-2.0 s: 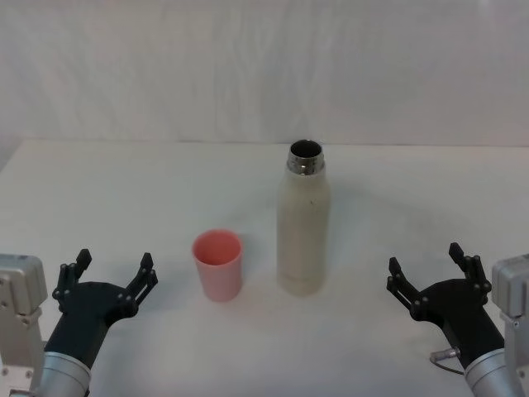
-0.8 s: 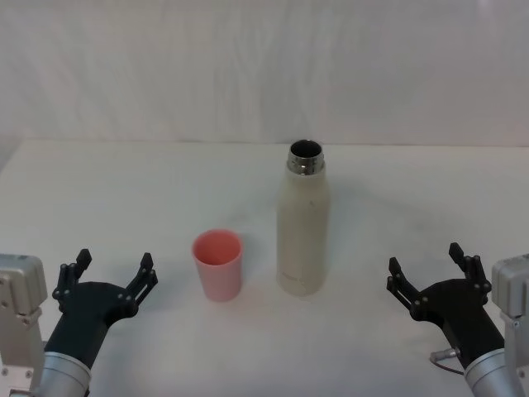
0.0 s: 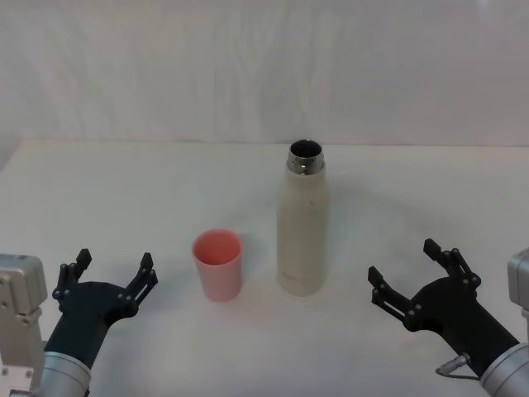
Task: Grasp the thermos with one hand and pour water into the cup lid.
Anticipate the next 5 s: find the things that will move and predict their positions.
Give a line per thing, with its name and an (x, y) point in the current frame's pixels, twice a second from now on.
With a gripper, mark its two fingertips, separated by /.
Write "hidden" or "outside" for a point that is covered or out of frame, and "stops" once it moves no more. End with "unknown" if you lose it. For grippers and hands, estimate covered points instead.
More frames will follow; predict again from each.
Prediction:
robot's right gripper: (373, 271)/(426, 247) (345, 277)/(392, 253) (316, 270)/(362, 247) (307, 255)/(352, 234) (295, 245)/(340, 223) (289, 237)/(334, 215) (286, 231)/(331, 210) (279, 229)/(323, 208) (280, 225)/(325, 204) stops

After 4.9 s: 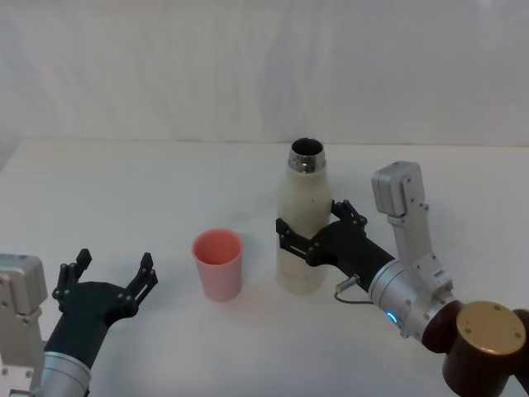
cream thermos bottle: (303, 221) (317, 211) (330, 201) (323, 206) (312, 211) (308, 219) (308, 219) (307, 214) (305, 214) stops
robot's right gripper: (281, 223)/(323, 204) (292, 218)/(335, 197) (303, 214)/(347, 182) (299, 226)/(335, 184) (292, 235)/(320, 190) (289, 242)/(311, 195) (290, 243)/(307, 196) (291, 237)/(303, 190) (291, 238)/(301, 192) (289, 236)/(297, 190) (292, 235)/(297, 189)

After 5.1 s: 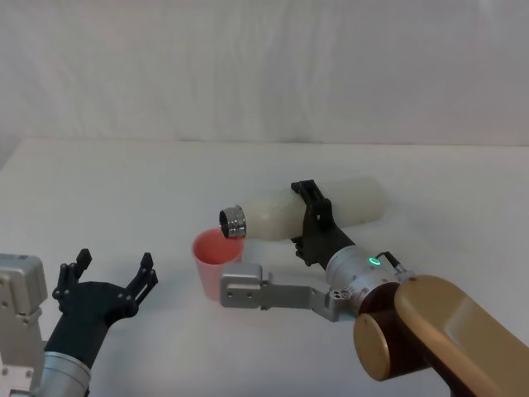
cream thermos bottle: (305, 210) (306, 207) (306, 203) (305, 202) (305, 201) (305, 200) (305, 200) (304, 202) (303, 204) (312, 199) (336, 195)
robot's right gripper: (293, 235)/(297, 189) (294, 233)/(297, 187) (294, 230)/(297, 185) (294, 228)/(295, 182) (294, 228)/(295, 182) (295, 228)/(295, 183) (295, 228)/(295, 183) (294, 229)/(294, 184) (293, 231)/(294, 185) (296, 224)/(306, 177) (320, 216)/(347, 169)

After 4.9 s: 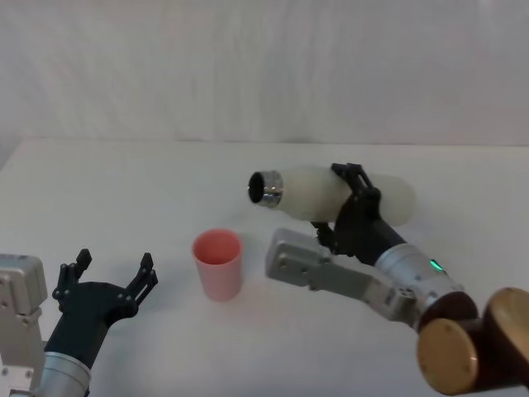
cream thermos bottle: (333, 195) (348, 195) (346, 201) (333, 212) (320, 222) (318, 227) (319, 233) (318, 237) stops
robot's right gripper: (315, 218)/(339, 171) (334, 215)/(374, 173) (325, 218)/(371, 185) (298, 229)/(343, 201) (294, 228)/(338, 204) (293, 233)/(336, 210) (295, 237)/(338, 215) (295, 241)/(338, 220) (294, 242)/(339, 219) (294, 241)/(339, 219) (299, 243)/(344, 221)

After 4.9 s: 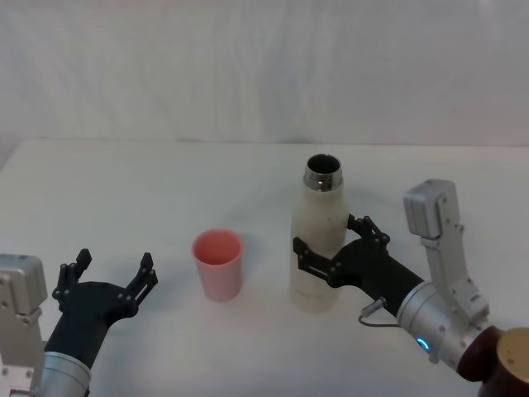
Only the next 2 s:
robot's right gripper: (297, 242)/(342, 219) (306, 255)/(351, 230) (328, 288)/(375, 261) (328, 294)/(374, 267) (328, 293)/(374, 266)

